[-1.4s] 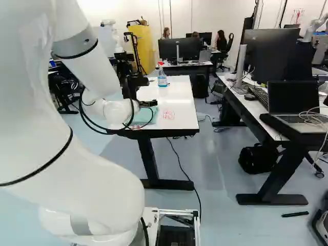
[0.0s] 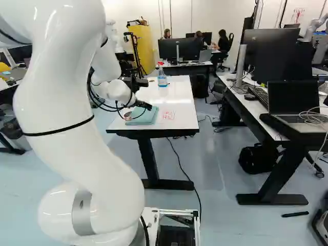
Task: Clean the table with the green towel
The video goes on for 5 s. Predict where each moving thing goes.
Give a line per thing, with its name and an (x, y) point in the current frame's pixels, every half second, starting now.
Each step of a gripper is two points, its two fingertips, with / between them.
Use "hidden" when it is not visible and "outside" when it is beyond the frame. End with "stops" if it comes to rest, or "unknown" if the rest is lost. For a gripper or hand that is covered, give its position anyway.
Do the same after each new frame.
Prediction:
robot's right gripper: (133, 108)/(151, 110) (133, 106)/(151, 109) (135, 108)/(153, 110) (136, 110)/(154, 112) (136, 110)/(154, 112) (136, 110)/(154, 112) (136, 110)/(154, 113) (141, 111)/(149, 112) (145, 112)/(146, 112) (144, 108)/(145, 108) (144, 103)/(144, 103)

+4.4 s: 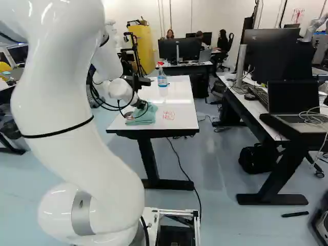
green towel: (142, 114) (142, 112) (142, 108) (140, 106) (137, 104) (135, 103) (135, 103) (135, 104) stops
robot's right gripper: (145, 109)/(145, 109) (144, 104)/(144, 104) (143, 99)/(143, 99) (140, 96)/(140, 96) (136, 94)/(136, 94) (133, 93)/(134, 93) (133, 94)/(134, 94) (134, 98)/(135, 98) (134, 99)/(134, 99) (133, 104)/(134, 104) (133, 108)/(133, 108)

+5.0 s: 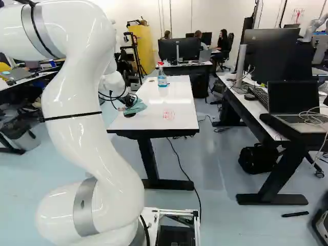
robot's right gripper: (133, 108)/(133, 108) (134, 107)/(135, 107) (140, 105)/(140, 105) (141, 105)/(142, 105) (140, 108)/(140, 108) (134, 108)/(135, 108) (131, 105)/(131, 105) (134, 103)/(135, 103) (140, 101)/(140, 101) (143, 103)/(143, 103) (142, 106)/(142, 106)

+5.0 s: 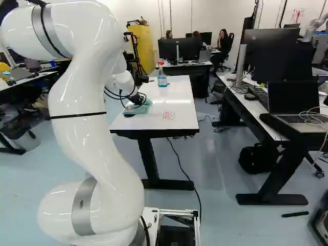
green towel: (138, 107) (134, 108) (132, 108) (132, 108) (130, 110) (128, 113) (128, 114) (129, 110) (132, 107) (135, 104) (136, 103)
robot's right gripper: (142, 106)/(142, 106) (136, 106)/(137, 106) (134, 105)/(134, 105) (131, 103)/(132, 103) (127, 102)/(128, 102) (125, 106)/(125, 106) (124, 107)/(124, 107) (127, 100)/(128, 100) (132, 97)/(132, 97) (134, 94)/(135, 94) (136, 92)/(136, 92)

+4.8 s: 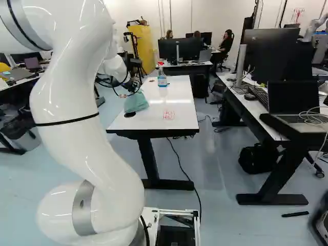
robot's right gripper: (135, 92)/(136, 92) (136, 95)/(137, 95) (137, 99)/(138, 99) (138, 103)/(139, 103) (137, 106)/(138, 106) (138, 107)/(138, 107) (143, 105)/(144, 105) (142, 103)/(142, 103) (136, 103)/(136, 104) (133, 106)/(133, 106) (137, 108)/(138, 108)

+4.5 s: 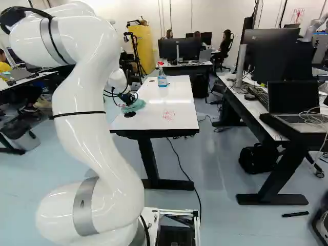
green towel: (133, 106) (136, 106) (139, 106) (142, 106) (140, 106) (139, 108) (138, 111) (138, 113) (139, 112) (143, 112) (149, 112)
robot's right gripper: (133, 106)/(133, 106) (137, 108)/(138, 108) (143, 107)/(144, 107) (140, 105)/(141, 105) (137, 104)/(138, 104) (136, 104)/(136, 104) (136, 107)/(136, 107) (135, 110)/(136, 111) (137, 108)/(138, 108) (144, 103)/(144, 103) (152, 103)/(153, 103)

